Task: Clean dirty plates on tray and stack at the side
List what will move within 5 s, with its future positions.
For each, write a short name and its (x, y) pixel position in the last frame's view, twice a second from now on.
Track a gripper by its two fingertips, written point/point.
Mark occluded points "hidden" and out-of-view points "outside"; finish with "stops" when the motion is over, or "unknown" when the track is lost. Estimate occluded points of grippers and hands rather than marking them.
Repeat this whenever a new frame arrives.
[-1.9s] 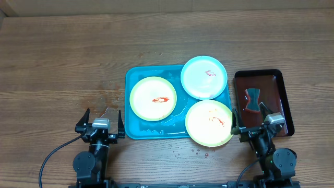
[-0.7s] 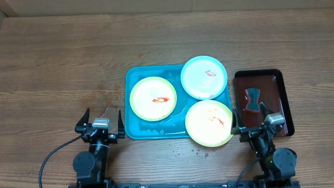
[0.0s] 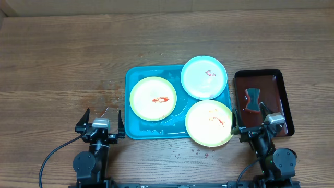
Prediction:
robot's left gripper: (90, 109)/(119, 111) (90, 109)/(119, 111) (90, 109)/(119, 111) (90, 109)/(119, 111) (90, 109)/(119, 111) (90, 110)/(119, 111) (86, 108)/(116, 110) (90, 97)/(119, 100) (105, 79)/(131, 82) (130, 88)/(146, 88) (125, 96)/(137, 93)
robot's right gripper: (235, 108)/(260, 104) (235, 108)/(260, 104) (235, 108)/(260, 104) (235, 108)/(260, 104) (235, 108)/(260, 104) (235, 108)/(260, 104) (240, 107)/(267, 102) (238, 93)/(265, 92) (229, 85)/(255, 86) (224, 87)/(244, 88) (227, 88)/(247, 89)

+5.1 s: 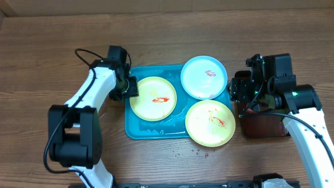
green and red sponge: (253, 100) (253, 100) (253, 100) (254, 101) (254, 102) (254, 107) (252, 80) (214, 87) (177, 95) (160, 94) (165, 99)
robot's left gripper: (125, 96)/(137, 94) (133, 98)/(134, 98) stops
robot's right gripper: (227, 88)/(247, 89) (231, 87)/(248, 89) (255, 91)/(270, 99) (251, 99)/(259, 102) (254, 102)/(257, 104) (256, 106)/(256, 106) (249, 76)/(249, 76) (177, 79)/(177, 79) (171, 94)/(171, 94) (154, 94)/(154, 94) (162, 102)/(162, 102)

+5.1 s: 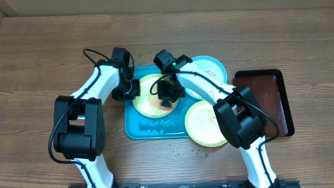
yellow plate: (155, 96) (156, 95) (157, 95) (157, 95) (157, 97) (156, 98) (156, 97) (157, 95) (152, 90) (148, 82) (140, 71)
green and red sponge: (166, 100) (166, 100) (166, 101) (164, 101) (158, 101) (152, 101) (181, 85) (232, 59) (262, 80) (273, 88) (277, 87)
robot's left gripper: (134, 98)/(134, 98) (134, 98)/(135, 98) (135, 98)/(135, 98) (136, 97)/(136, 97) (136, 100)/(136, 100) (135, 99)/(135, 99) (135, 99)/(135, 99) (135, 96)/(136, 96) (132, 90)/(132, 90) (122, 75)/(122, 75) (125, 67)/(125, 67)
robot's right gripper: (168, 98)/(168, 98) (157, 81)/(157, 81) (152, 107)/(152, 107) (175, 88)/(175, 88) (179, 94)/(179, 94) (156, 100)/(156, 100) (163, 85)/(164, 85) (224, 56)/(224, 56) (271, 79)/(271, 79) (279, 88)/(279, 88) (282, 84)/(282, 84)

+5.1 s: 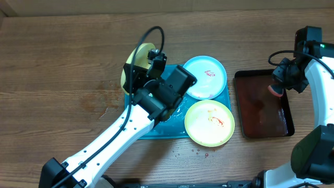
yellow plate: (138, 69) (143, 79) (139, 87) (89, 91) (88, 98) stops
light blue plate: (204, 77) (204, 77) (204, 77) (204, 77) (204, 77) (204, 77) (204, 77) (204, 77) (204, 78) (197, 78) (181, 79)
green and red sponge: (277, 87) (277, 86) (277, 86) (277, 86) (277, 86) (277, 86) (277, 86) (277, 86) (277, 86) (277, 85) (261, 84)
robot's left gripper: (125, 65)/(125, 65) (130, 69)/(130, 69) (118, 84)/(118, 84) (64, 104)/(64, 104) (74, 116)/(74, 115) (67, 104)/(78, 96) (133, 64)/(155, 65) (170, 68)/(186, 70) (178, 79)/(185, 80) (181, 77)/(182, 77) (144, 83)/(144, 83)
robot's right gripper: (282, 84)/(282, 84) (282, 84)/(282, 84) (282, 83)/(282, 83) (282, 83)/(282, 83) (282, 83)/(282, 83) (282, 83)/(282, 83) (282, 83)/(282, 83) (282, 83)/(282, 83) (282, 83)/(282, 83) (282, 83)/(282, 83) (273, 78)/(273, 78)

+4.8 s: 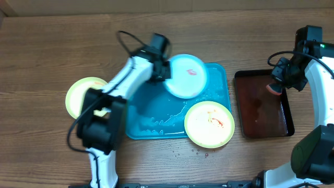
light blue plate: (185, 76) (176, 84) (167, 92) (162, 96) stops
green and red sponge: (276, 85) (238, 84) (199, 82) (175, 83) (172, 87) (170, 87) (169, 86) (162, 89) (160, 97) (170, 93) (160, 91)
robot's left gripper: (160, 76)/(160, 76) (141, 97)/(141, 97) (141, 101)/(141, 101) stops
robot's right gripper: (279, 82)/(279, 82) (250, 71)/(250, 71) (188, 70)/(188, 70) (179, 87)/(179, 87) (175, 90)/(175, 90) (156, 98)/(156, 98) (177, 100)/(177, 100) (158, 80)/(158, 80) (156, 107)/(156, 107) (180, 90)/(180, 90) (154, 88)/(154, 88)

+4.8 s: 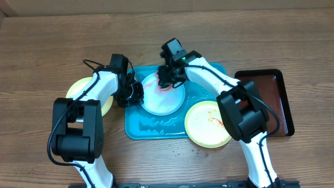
light blue plate: (162, 93) (163, 95) (163, 95) (163, 95) (161, 97) (153, 88) (154, 75) (149, 70) (146, 69) (156, 76) (162, 80)
green and red sponge: (164, 82) (155, 103) (178, 90) (163, 89) (221, 51) (269, 51) (276, 56) stops
robot's left gripper: (142, 103)/(142, 103) (142, 103)/(142, 103) (142, 103)/(143, 103) (143, 103)/(143, 103) (140, 102)/(140, 102) (129, 85)/(130, 85) (137, 73)/(137, 73) (135, 68)/(135, 68) (134, 67)/(134, 67) (138, 69)/(138, 69) (135, 83)/(135, 83)
robot's right gripper: (163, 80)/(163, 80) (156, 107)/(156, 107) (180, 88)/(180, 88) (162, 91)/(162, 91) (214, 51)/(214, 51) (276, 52)/(276, 52) (279, 57)/(279, 57) stops

